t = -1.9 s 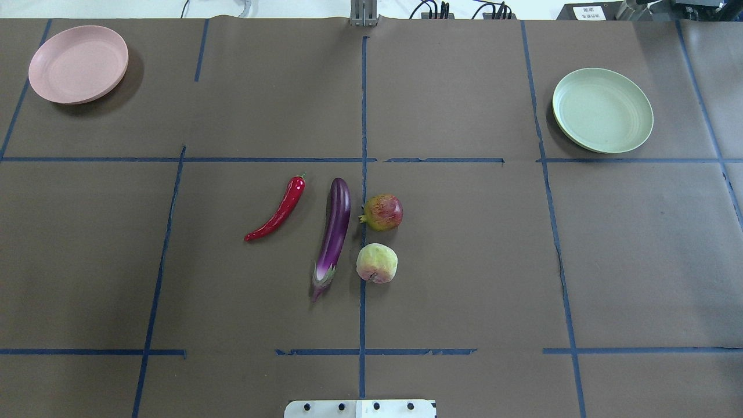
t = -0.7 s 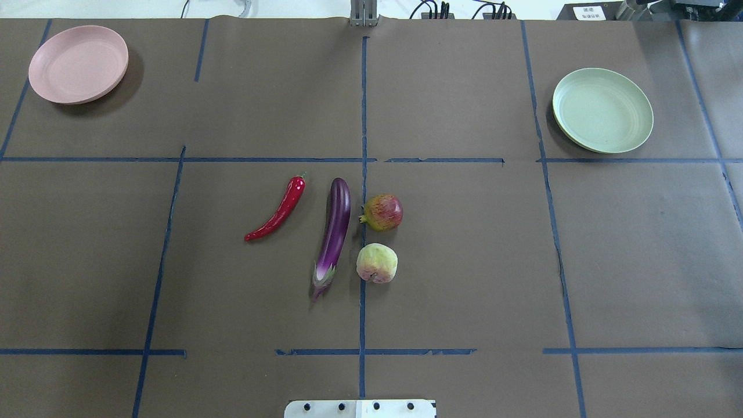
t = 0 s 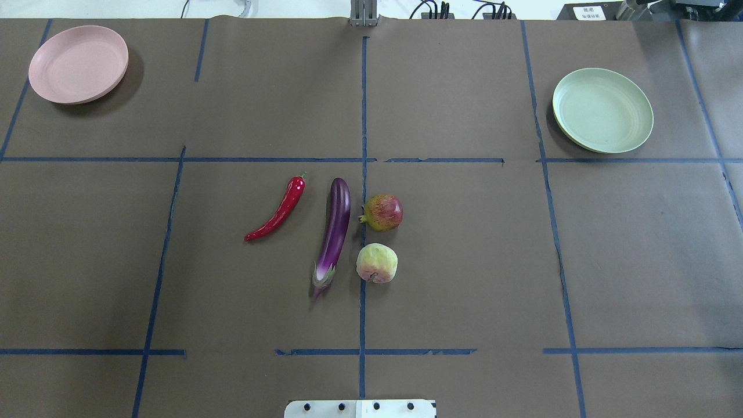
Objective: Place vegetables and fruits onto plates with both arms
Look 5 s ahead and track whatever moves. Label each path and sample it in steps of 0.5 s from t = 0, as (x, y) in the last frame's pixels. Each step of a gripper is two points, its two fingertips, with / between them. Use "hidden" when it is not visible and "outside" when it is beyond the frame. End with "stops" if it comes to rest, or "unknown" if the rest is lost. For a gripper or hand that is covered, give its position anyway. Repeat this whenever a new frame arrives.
pale green-pink peach: (376, 264) (376, 264) (376, 264) (376, 264) (376, 264) (376, 264) (376, 264) (374, 262) (423, 238) (488, 207) (564, 161)
robot's left gripper: outside outside outside outside outside outside outside outside outside (5, 177)/(48, 180) (163, 182)/(203, 184)
robot's right gripper: outside outside (642, 162)/(684, 164) (503, 170)/(547, 181) (394, 227)/(439, 242) (373, 252)/(415, 268) (357, 253)/(398, 270) (360, 250)/(393, 264) (383, 234)/(415, 248) (454, 213)/(488, 225) (549, 151)/(584, 155)

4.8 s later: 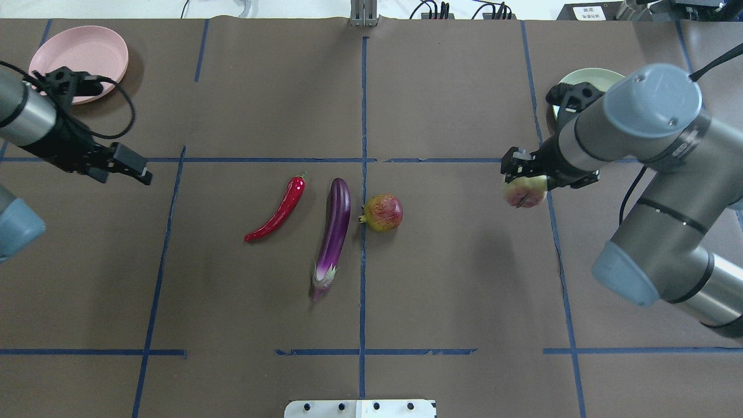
pale green-pink peach: (525, 189) (604, 132) (621, 118) (636, 105) (635, 100) (635, 96) (635, 96) (635, 96) (635, 96) hidden hidden
red-green pomegranate: (382, 212) (382, 212) (382, 212) (382, 212) (382, 212) (382, 212) (382, 212) (382, 212) (395, 196) (424, 162) (461, 127)
purple eggplant: (333, 236) (333, 236) (333, 236) (333, 235) (327, 229) (313, 203) (244, 139) (148, 85) (107, 72) (91, 69) (79, 66)
robot's left gripper: (103, 179)/(143, 181) (224, 196)/(266, 201) (284, 218)/(328, 225) (308, 237)/(349, 244) (318, 239)/(337, 243) (313, 214)/(325, 215) (240, 142)/(251, 142) (139, 91)/(150, 92) (89, 81)/(100, 82) (58, 78)/(69, 79) (30, 49)/(70, 54)
robot's right gripper: (505, 181)/(540, 189) (593, 122)/(628, 123) (617, 101)/(650, 101) (599, 87)/(641, 88) (525, 109)/(567, 120) (452, 165)/(494, 180) (384, 199)/(425, 217) (363, 210)/(403, 227) (370, 209)/(402, 223) (374, 181)/(406, 197) (445, 118)/(477, 134)

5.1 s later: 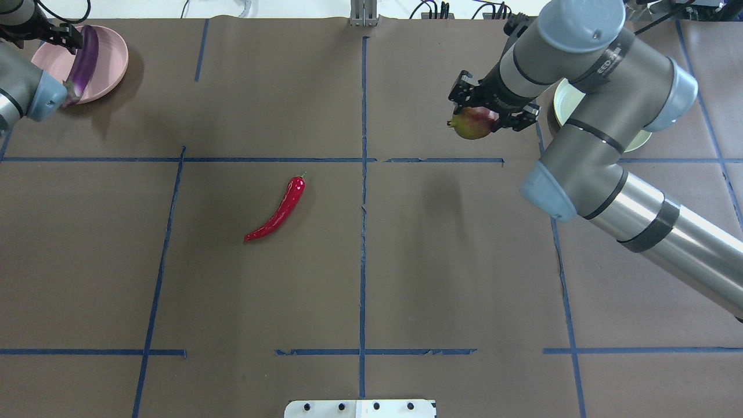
pale green-pink peach: hidden (635, 96) (643, 95) (649, 94) stops
red-green pomegranate: (472, 122) (559, 96) (620, 96) (639, 116) (634, 120) stops
red chili pepper: (279, 211) (279, 211) (279, 211) (279, 211) (279, 211) (275, 209) (225, 173) (176, 137) (134, 116) (92, 95) (57, 77)
robot's left gripper: (27, 45)/(71, 50) (77, 41)/(121, 37) (185, 96)/(224, 85) (264, 165)/(301, 166) (276, 175)/(307, 186) (279, 190)/(308, 204) (275, 183)/(285, 188) (177, 118)/(189, 120) (53, 61)/(66, 60) (28, 49)/(42, 47) (10, 44)/(56, 39)
robot's right gripper: (458, 112)/(491, 128) (546, 89)/(580, 97) (608, 88)/(644, 91) (628, 103)/(673, 104) (617, 96)/(661, 99) (609, 92)/(654, 97) (606, 91)/(652, 99) (614, 103)/(660, 114) (615, 120)/(662, 130) stops

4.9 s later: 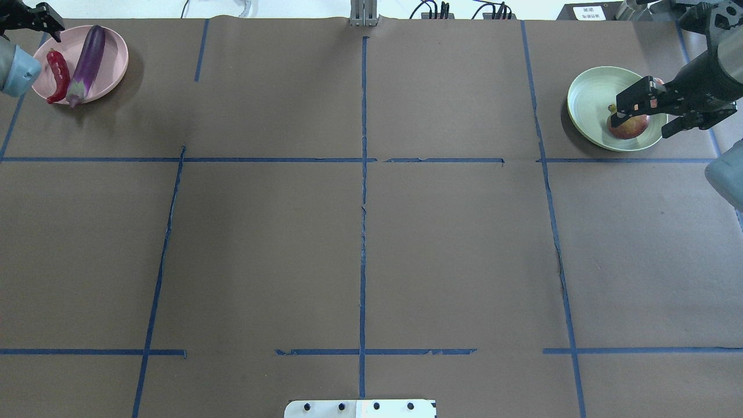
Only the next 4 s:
robot's left gripper: (13, 44)/(54, 40) outside/(22, 37) outside outside outside outside outside outside outside
robot's right gripper: (613, 125)/(660, 134) (651, 123)/(699, 130) (709, 125)/outside (742, 136)/outside outside outside outside stops

